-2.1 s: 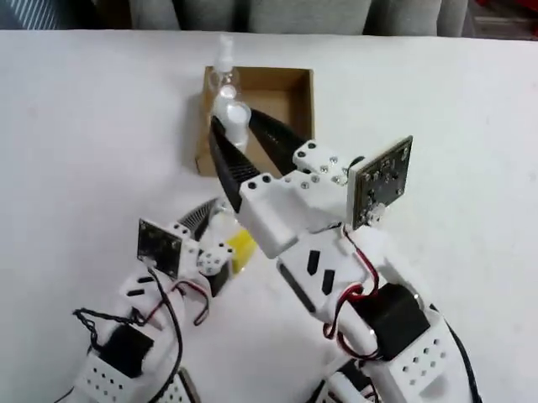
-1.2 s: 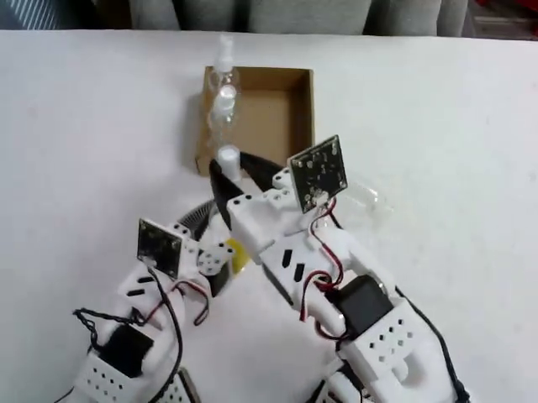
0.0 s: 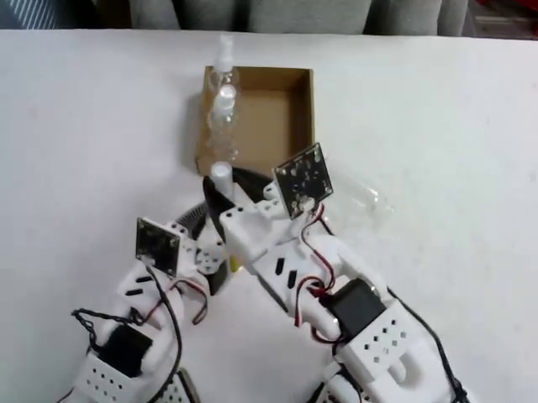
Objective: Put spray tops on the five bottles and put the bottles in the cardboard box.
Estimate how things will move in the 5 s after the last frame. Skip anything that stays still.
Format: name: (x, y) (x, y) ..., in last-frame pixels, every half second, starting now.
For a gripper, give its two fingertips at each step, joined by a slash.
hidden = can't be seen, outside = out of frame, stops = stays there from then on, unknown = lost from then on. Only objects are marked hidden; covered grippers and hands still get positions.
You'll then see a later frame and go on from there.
white spray top: (223, 183) (226, 184) (226, 185) (224, 186) (225, 188) (226, 189) (225, 190) (209, 180) (166, 162) (163, 113) (188, 87)
clear plastic bottle: (220, 229) (220, 229) (221, 228) (222, 227) (223, 227) (223, 228) (223, 228) (216, 210) (193, 175) (189, 139) (204, 126)
left gripper: (213, 200)/(256, 217) (212, 199)/(256, 217) (212, 197)/(258, 214) (213, 193)/(260, 210) (213, 195)/(260, 211) (213, 197)/(260, 211) (213, 197)/(259, 212) (196, 183)/(247, 195) (164, 151)/(223, 159) (161, 107)/(222, 115) (179, 93)/(235, 98)
right gripper: (206, 176)/(233, 168) (208, 177)/(235, 166) (222, 185)/(256, 168) (245, 197)/(290, 172) (263, 200)/(305, 180) (281, 202)/(320, 187) (293, 205)/(318, 197) (293, 206)/(301, 206) stops

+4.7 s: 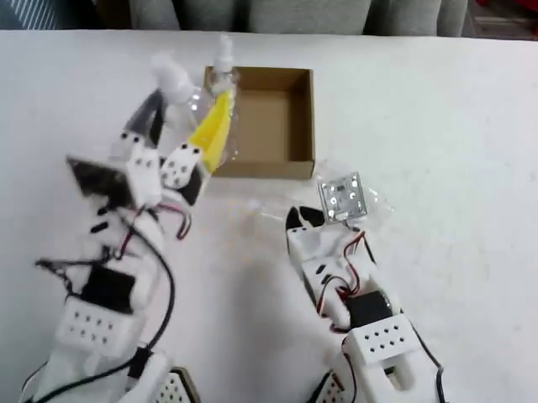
white spray top: (173, 81) (198, 91) (210, 102) (207, 98) (208, 91) (214, 90) (219, 91) (220, 95) (221, 100) (220, 107) (219, 114)
clear plastic bottle: (196, 120) (209, 129) (216, 135) (212, 131) (213, 123) (217, 123) (220, 124) (221, 127) (221, 130) (220, 134) (218, 139)
clear bottle with spray top: (224, 77) (224, 77) (224, 77) (224, 77) (223, 76) (222, 72) (221, 69) stops
clear bottle with spray top: (224, 124) (224, 124) (224, 124) (224, 120) (225, 112) (226, 107) (226, 104) stops
left gripper: (164, 86)/(227, 92) (189, 97)/(241, 103) (200, 107)/(247, 112) (196, 105)/(241, 106) (196, 96)/(242, 99) (202, 95)/(247, 98) (208, 97)/(250, 100) (209, 102)/(250, 106) (209, 108)/(251, 113) (206, 115)/(252, 119) (202, 121)/(253, 126)

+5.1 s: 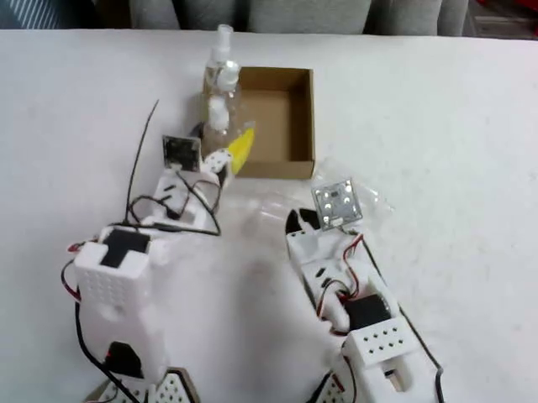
left gripper: (202, 123)/(253, 128) (194, 127)/(245, 133) (185, 134)/(230, 140) (176, 144)/(206, 149) (169, 156)/(185, 159) (167, 172)/(183, 172) stops
right gripper: (293, 210)/(300, 209) (293, 210)/(300, 209) (304, 211)/(311, 210) (333, 213)/(340, 213) (354, 216)/(361, 217) (345, 228)/(354, 229) (321, 224)/(337, 225) (310, 219)/(331, 221) (310, 216)/(334, 221) (311, 214)/(337, 220) (310, 209)/(338, 229)

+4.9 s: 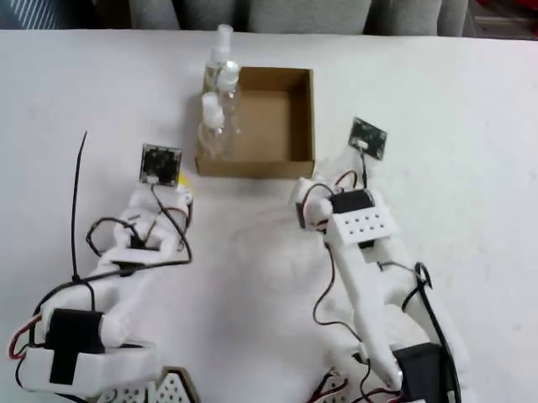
clear plastic bottle: (294, 218) (294, 218) (296, 221) (288, 250) (316, 258) (368, 251) (425, 248) (443, 248) (442, 251) stops
left gripper: (166, 175)/(182, 175) (166, 175)/(182, 175) (166, 175)/(182, 175) (166, 175)/(182, 175) (166, 175)/(182, 175) (166, 175)/(182, 175) (166, 175)/(182, 175) (166, 175)/(182, 175) (166, 175)/(182, 175) (207, 183)/(219, 186) (274, 215)/(280, 225)
right gripper: (311, 210)/(340, 228) (308, 206)/(333, 233) (298, 212)/(319, 233) (303, 219)/(323, 232) (339, 222)/(358, 229) (396, 220)/(413, 227) (445, 217)/(461, 225) (454, 211)/(470, 220) (485, 232)/(498, 242) outside outside

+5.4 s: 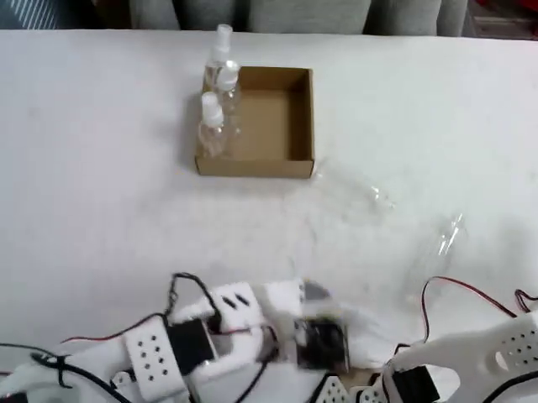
clear plastic bottle: (440, 253) (440, 253) (440, 253) (440, 253) (441, 252) (442, 252) (442, 251) (441, 246) (438, 241) stops
white spray top: (353, 319) (353, 319) (353, 319) (353, 319) (353, 319) hidden hidden hidden hidden (178, 229) (178, 229)
left gripper: (329, 294)/(333, 319) (347, 309)/(343, 334) (343, 302)/(336, 331) (342, 307)/(338, 328) (321, 299)/(319, 313) (269, 270)/(271, 283) (216, 240)/(223, 252) (174, 224)/(183, 242) (179, 242)/(190, 277) (237, 281)/(246, 330) (306, 321)/(299, 378)

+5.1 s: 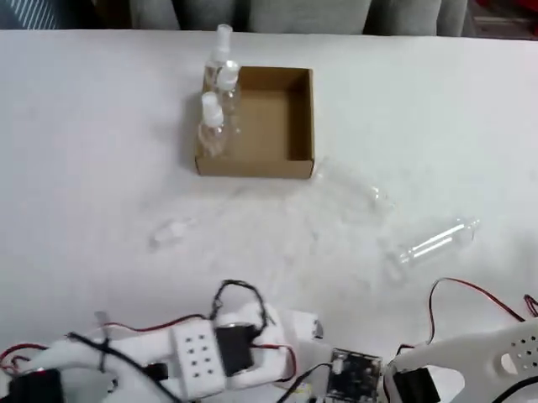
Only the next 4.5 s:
white spray top: hidden hidden hidden hidden hidden (351, 353) (351, 353) (347, 345) (323, 315) (265, 294)
left gripper: (319, 329)/(309, 388) (331, 334)/(322, 384) (339, 338)/(331, 380) (338, 335)/(333, 374) (334, 330)/(332, 365) (331, 324)/(333, 356) (336, 333)/(333, 363) (340, 335)/(338, 351) (316, 309)/(317, 324) (255, 290)/(261, 304)

